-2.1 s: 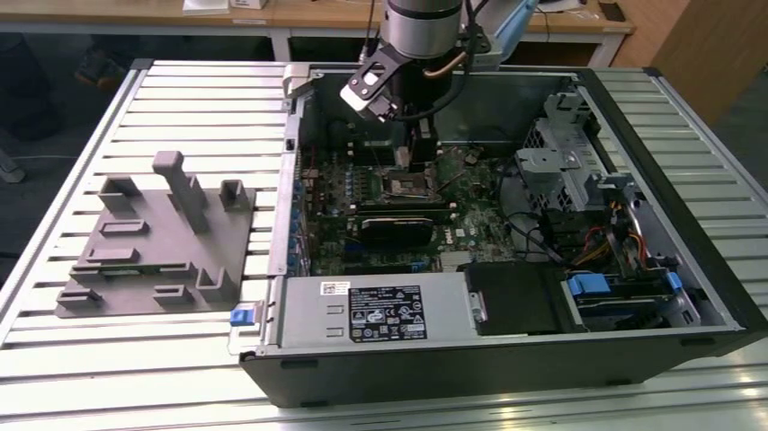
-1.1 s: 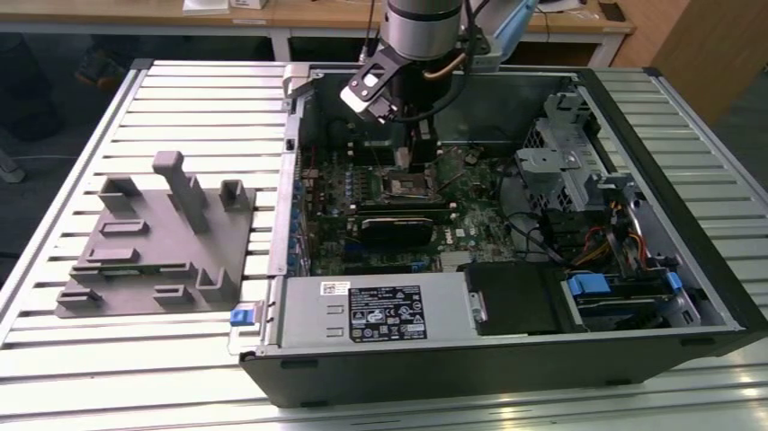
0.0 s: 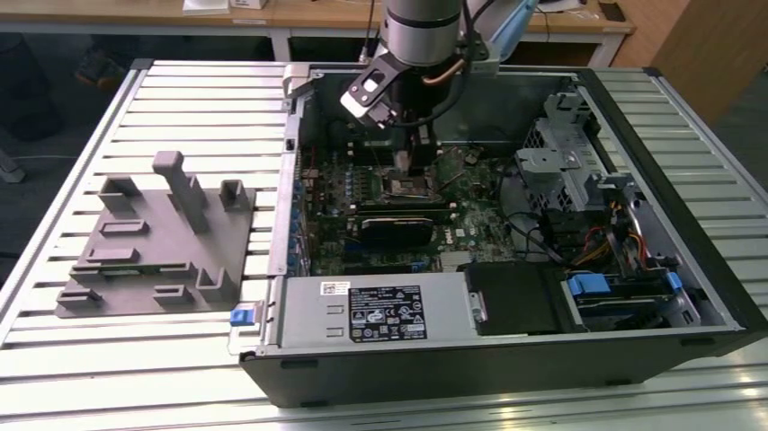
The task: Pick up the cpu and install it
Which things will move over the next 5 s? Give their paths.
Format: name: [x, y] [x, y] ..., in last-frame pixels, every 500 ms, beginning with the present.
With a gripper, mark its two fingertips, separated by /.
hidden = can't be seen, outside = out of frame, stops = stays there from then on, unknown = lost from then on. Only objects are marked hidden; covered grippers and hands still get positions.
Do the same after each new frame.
square silver CPU: [409, 160] [408, 164] [408, 167] [408, 171] [408, 173] [407, 175] [407, 177] stops
gripper: [415, 178]/[411, 156] [414, 181]/[410, 160] [414, 185]/[410, 164] [413, 187]/[409, 165] [413, 188]/[409, 167] [412, 191]/[409, 169] [411, 193]/[408, 171] stops

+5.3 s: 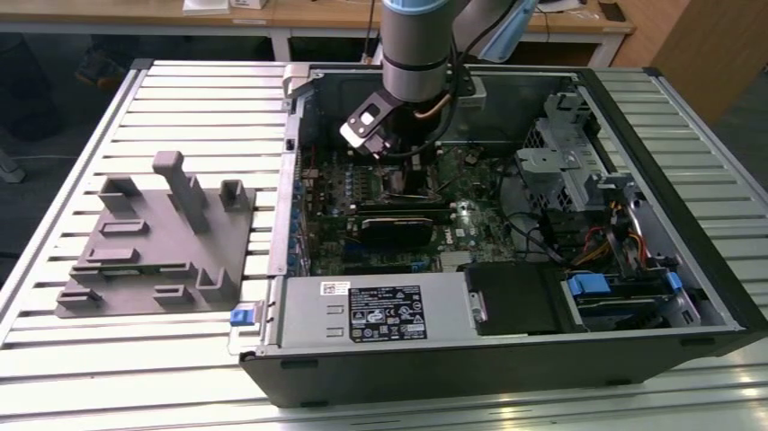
gripper: [409, 197]/[406, 176] [409, 198]/[406, 177] [409, 198]/[406, 177] [409, 199]/[406, 177] [409, 200]/[406, 175] [410, 198]/[406, 173] [410, 194]/[407, 172] [409, 188]/[408, 176] [409, 182]/[409, 179] stops

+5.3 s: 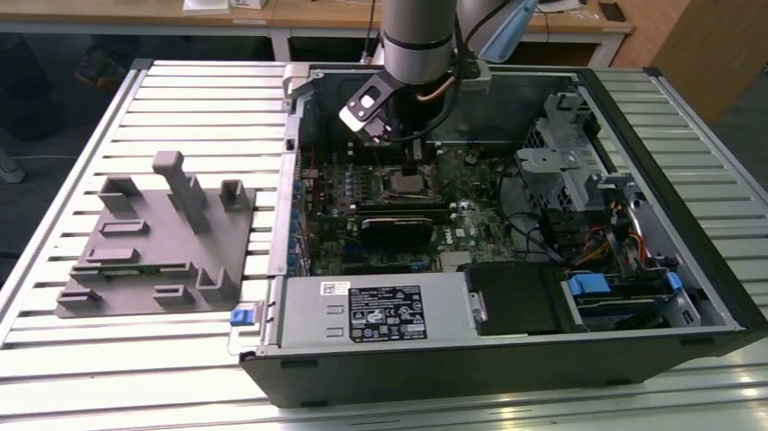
gripper: [409, 177]/[409, 177] [410, 175]/[410, 174] [410, 172]/[410, 172] [410, 171]/[410, 170] [411, 168]/[411, 168] [411, 163]/[411, 163] [412, 157]/[412, 157] [412, 158]/[412, 158] [413, 160]/[413, 160] [418, 160]/[418, 160] [419, 156]/[419, 156]

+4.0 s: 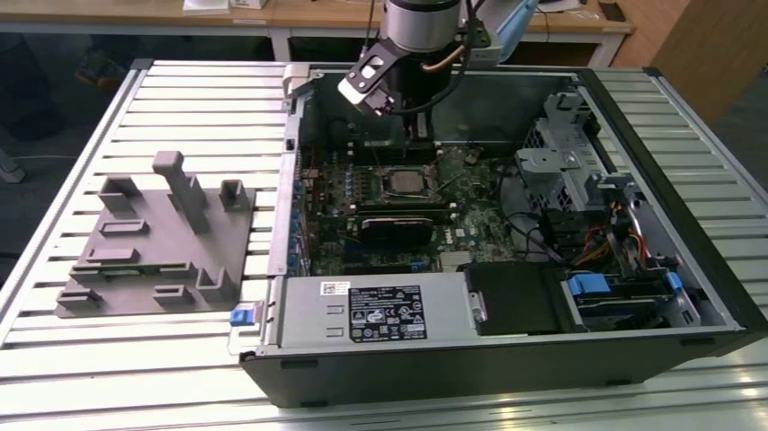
gripper: [413, 160]/[413, 160] [418, 160]/[418, 160] [419, 156]/[419, 156] [422, 155]/[422, 154] [430, 155]/[430, 154] [436, 155]/[436, 154] [443, 155]/[443, 155] [454, 156]/[453, 155] [460, 156]/[460, 156] [464, 155]/[464, 155] [467, 156]/[466, 155]

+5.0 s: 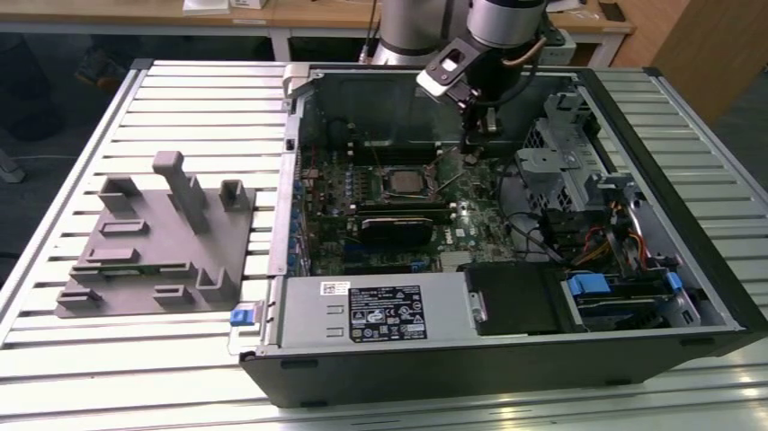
metal CPU socket load plate: [448, 174] [448, 174] [448, 174] [448, 174] [448, 174] [447, 173] [444, 172] [441, 171] [438, 169] [434, 168] [430, 168]
gripper: [467, 156]/[466, 155] [469, 157]/[469, 156] [471, 157]/[471, 157] [473, 159]/[472, 158] [471, 162]/[471, 162] [470, 163]/[470, 163] [466, 164]/[466, 163] [460, 164]/[460, 163] [454, 164]/[454, 164] [448, 165]/[448, 164] [443, 165]/[443, 165]

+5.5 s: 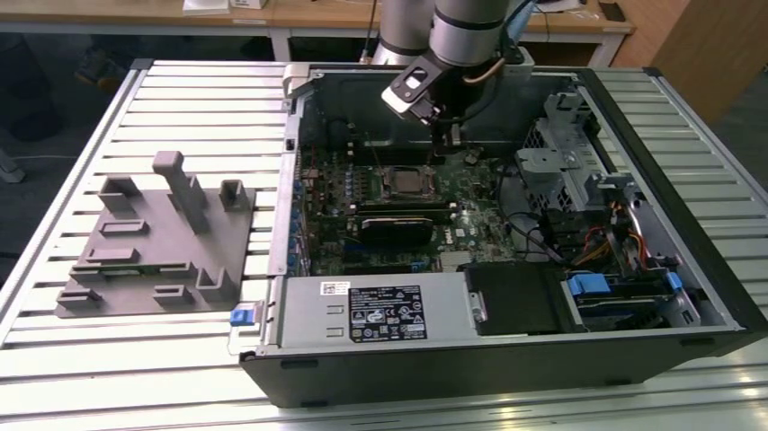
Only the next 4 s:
metal CPU socket load plate: [426, 168] [421, 169] [415, 172] [412, 175] [410, 177] stops
gripper: [436, 166]/[436, 166] [426, 167]/[426, 167] [417, 169]/[417, 168] [409, 171]/[409, 170] [404, 173]/[404, 172] [400, 174]/[399, 174] [397, 176]/[397, 176] stops

